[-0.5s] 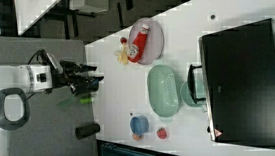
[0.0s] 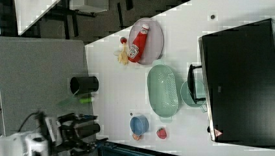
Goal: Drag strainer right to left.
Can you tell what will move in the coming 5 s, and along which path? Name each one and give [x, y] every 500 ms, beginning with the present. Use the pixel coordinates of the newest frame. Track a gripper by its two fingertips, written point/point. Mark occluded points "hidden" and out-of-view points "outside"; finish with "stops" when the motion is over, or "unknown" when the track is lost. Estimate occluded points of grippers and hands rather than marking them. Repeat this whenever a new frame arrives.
green oval strainer: [163, 91] [163, 91] [163, 91] [161, 91] [157, 90] [153, 90] [148, 89] [143, 90] [137, 90] [130, 91] [122, 94]
black robot gripper: [98, 117]/[108, 139] [121, 105]/[129, 125] [144, 93]/[149, 111] [156, 86]/[160, 103] [153, 85]/[157, 102] [151, 85]/[155, 101] [147, 85]/[151, 101] [141, 85]/[144, 101] [135, 85]/[138, 100] [129, 86]/[131, 101] [123, 88]/[124, 102]

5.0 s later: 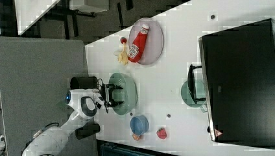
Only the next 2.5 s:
green oval strainer: [122, 94] [118, 94] [114, 94] stops
black robot gripper: [123, 88]/[124, 102] [120, 89]/[121, 102] [116, 89]/[117, 103] [110, 87]/[111, 102] [102, 86]/[104, 100] [98, 84]/[100, 100]

